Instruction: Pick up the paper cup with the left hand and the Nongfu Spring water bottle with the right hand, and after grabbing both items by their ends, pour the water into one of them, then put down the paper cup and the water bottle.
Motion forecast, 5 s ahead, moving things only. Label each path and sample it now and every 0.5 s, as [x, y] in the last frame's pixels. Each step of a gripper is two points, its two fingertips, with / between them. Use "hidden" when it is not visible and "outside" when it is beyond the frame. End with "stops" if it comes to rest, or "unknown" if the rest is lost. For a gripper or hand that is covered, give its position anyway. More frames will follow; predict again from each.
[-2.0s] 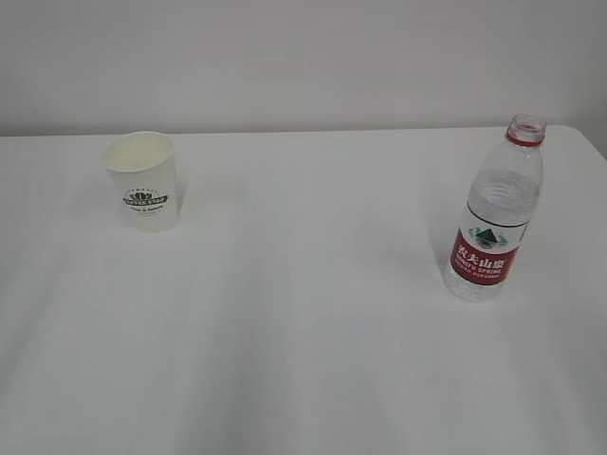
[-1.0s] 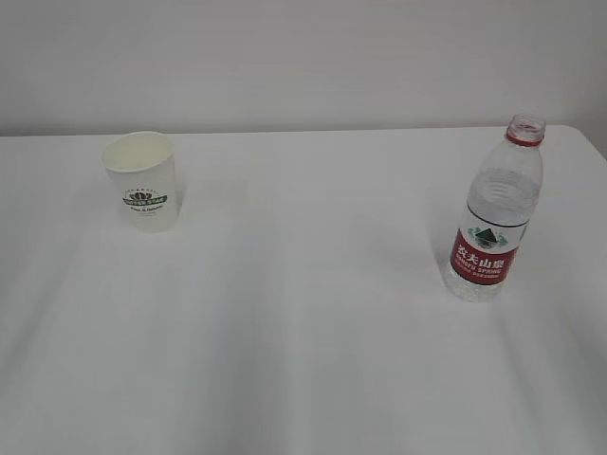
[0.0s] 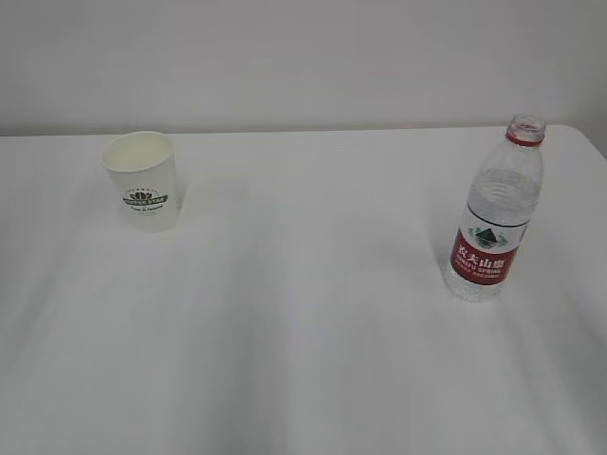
robot's left gripper: outside outside outside outside outside outside/[41, 292] [13, 316]/[57, 318] [12, 316]/[56, 317] [12, 317]/[55, 316] [5, 309]/[63, 313] [10, 285]/[70, 288]
robot's right gripper: outside outside [576, 227]/outside [546, 254]/outside [520, 264]/[580, 248] [511, 265]/[570, 252] [508, 261]/[566, 248] [512, 265]/[569, 259] [507, 267]/[563, 261] [482, 303]/[535, 284] [474, 292]/[525, 273]

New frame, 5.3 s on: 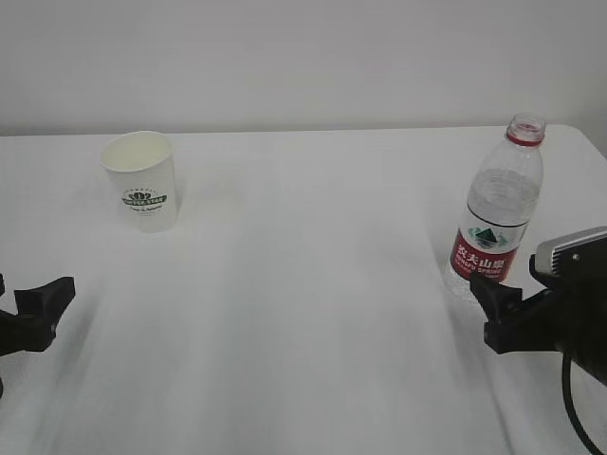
clear water bottle with red label: [495, 211] [493, 210] [487, 206] [478, 201] [470, 193] [469, 191] [469, 192] [470, 192] [468, 189] [463, 178] [467, 160]
robot's left gripper: [7, 284]/[67, 286] [6, 284]/[66, 286] [7, 284]/[65, 286] [7, 284]/[65, 286] [8, 284]/[64, 286] [8, 284]/[64, 286] [11, 284]/[66, 287] [11, 284]/[66, 287] [12, 284]/[66, 287] [17, 284]/[70, 288] [30, 225]/[83, 228]
robot's right gripper: [476, 286]/[528, 269] [462, 276]/[512, 262] [458, 259]/[508, 246] [444, 249]/[492, 238] [434, 241]/[481, 231] [430, 239]/[483, 231] [425, 219]/[477, 209] [424, 209]/[473, 199] [424, 209]/[463, 200] [422, 191]/[462, 179] [424, 181]/[465, 168]

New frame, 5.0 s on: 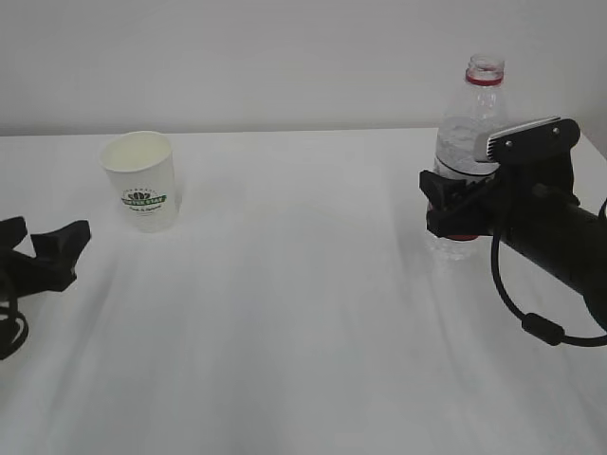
white paper cup with green logo: [143, 181] [143, 181] [143, 181] [143, 181] [143, 181] [149, 176] [151, 174] stops
robot's left gripper: [30, 225]/[83, 228] [54, 203]/[111, 206] [89, 205]/[142, 213] [99, 208]/[149, 215] [126, 213]/[171, 221] [134, 208]/[178, 217] [136, 203]/[179, 211] [138, 191]/[181, 199] [144, 189]/[186, 197] [149, 183]/[184, 190] [147, 185]/[180, 192]

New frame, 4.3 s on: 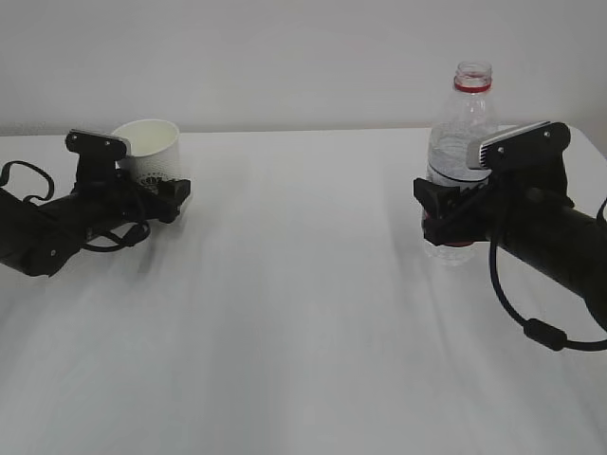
white paper cup with green logo: [150, 166] [150, 169] [150, 173] [151, 176] [129, 187] [114, 201] [135, 229] [165, 252] [229, 248] [246, 269] [253, 281]
clear water bottle with red label: [459, 166] [459, 167] [458, 168] [458, 169] [455, 174] [449, 181] [431, 195] [416, 208] [407, 218] [397, 214] [374, 202]
robot's left gripper: [145, 180]/[187, 187] [149, 186]/[183, 192] [154, 185]/[187, 192] [158, 196]/[190, 202] [141, 205]/[176, 213] [126, 221]/[163, 233] [156, 249]/[185, 275] [192, 271]/[214, 307] [254, 261]/[274, 305] [266, 297]/[287, 339] [272, 301]/[292, 344]
robot's right gripper: [418, 188]/[457, 173] [418, 189]/[457, 173] [418, 191]/[457, 176] [418, 192]/[457, 176] [418, 194]/[457, 178] [410, 204]/[448, 186] [395, 224]/[429, 202] [381, 239]/[411, 212] [375, 247]/[403, 218] [371, 240]/[398, 208] [350, 241]/[376, 206]

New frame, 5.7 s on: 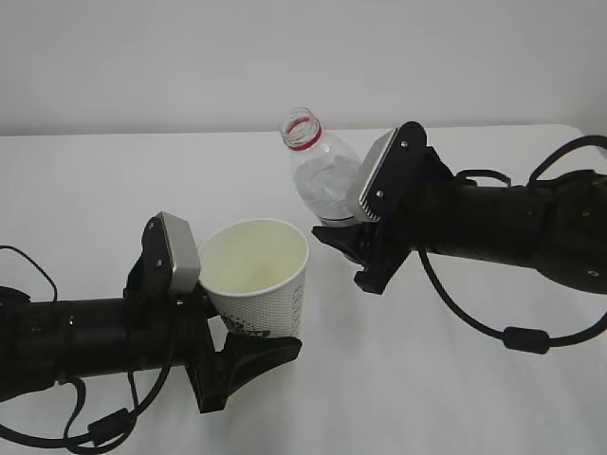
white paper cup with green logo: [255, 285] [255, 284] [255, 283] [257, 288] [258, 294] [260, 300] [261, 309] [261, 307] [262, 312] [262, 315] [263, 318]
clear water bottle with red label: [340, 191] [344, 172] [346, 166] [342, 174] [341, 179] [341, 183] [341, 186] [339, 186] [337, 188] stops
robot's left gripper: [273, 301]/[293, 344] [273, 301]/[293, 344] [274, 299]/[293, 341] [276, 304]/[294, 348] [278, 310]/[295, 355] [279, 313]/[295, 360] [280, 321]/[295, 370] [282, 320]/[296, 368] [284, 324]/[296, 374] [286, 328]/[297, 379] [286, 329]/[297, 380]
robot's right gripper: [319, 231]/[339, 190] [328, 211]/[346, 167] [342, 196]/[355, 147] [339, 205]/[344, 153] [342, 205]/[343, 154] [344, 205]/[341, 154] [346, 205]/[339, 154] [342, 201]/[334, 150] [343, 200]/[333, 150] [341, 197]/[330, 148] [339, 192]/[327, 142]

